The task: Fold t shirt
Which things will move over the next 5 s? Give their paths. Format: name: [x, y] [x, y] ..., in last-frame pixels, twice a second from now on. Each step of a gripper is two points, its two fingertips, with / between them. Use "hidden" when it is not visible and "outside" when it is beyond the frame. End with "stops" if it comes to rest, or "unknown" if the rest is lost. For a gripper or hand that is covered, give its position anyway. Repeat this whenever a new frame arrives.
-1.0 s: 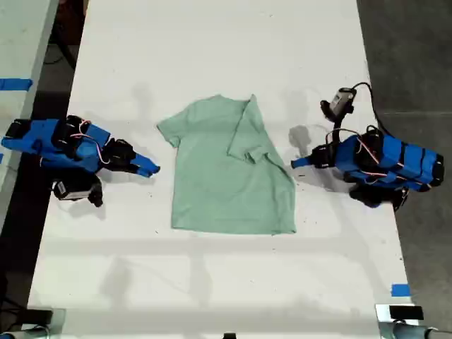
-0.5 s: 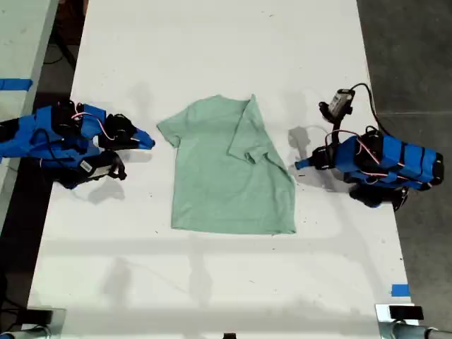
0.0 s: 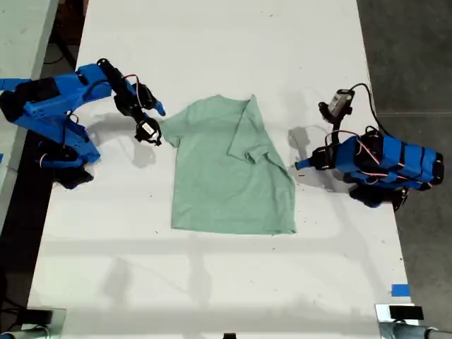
green t-shirt: [227, 170] [228, 170] [228, 170] [227, 172] [230, 176] [232, 179] stops
robot's left gripper: [158, 112]/[167, 108] [167, 117]/[176, 114] [170, 129]/[179, 126] [172, 126]/[173, 126] [209, 121]/[210, 121] [229, 144]/[239, 145] [182, 114]/[183, 114] [157, 142]/[157, 142] [153, 131]/[153, 131] stops

